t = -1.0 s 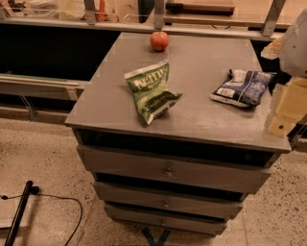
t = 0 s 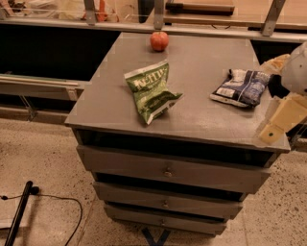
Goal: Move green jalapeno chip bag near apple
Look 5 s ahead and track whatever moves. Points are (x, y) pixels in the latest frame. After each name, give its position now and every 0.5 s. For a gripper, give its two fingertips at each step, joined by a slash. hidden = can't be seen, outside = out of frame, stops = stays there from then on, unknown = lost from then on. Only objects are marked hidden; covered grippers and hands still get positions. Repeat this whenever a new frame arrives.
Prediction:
green jalapeno chip bag: (152, 91) (152, 91) (152, 91) (152, 91) (152, 91) (152, 91) (152, 91) (155, 90) (166, 86) (195, 74) (213, 61)
robot gripper: (259, 143)/(260, 69) (227, 141)/(242, 77) (212, 136)/(233, 79) (202, 129)/(225, 77) (183, 120)/(212, 76) (171, 120)/(199, 79) (167, 110)/(183, 85) (169, 98)/(174, 89) (180, 89)/(184, 84) (199, 77)/(203, 72) (215, 61)/(219, 57)

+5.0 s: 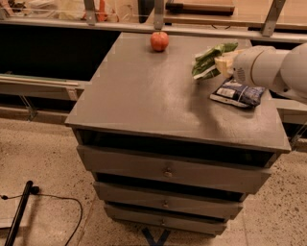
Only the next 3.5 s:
green jalapeno chip bag: (213, 61) (206, 53) (198, 48) (190, 46) (188, 50) (188, 55) stops
robot gripper: (215, 61)/(219, 57) (210, 52)/(213, 48) (203, 45)/(207, 41) (197, 42)/(200, 38) (191, 44)/(198, 37) (186, 51)/(202, 36) (182, 61)/(216, 35) (200, 68)/(242, 38)

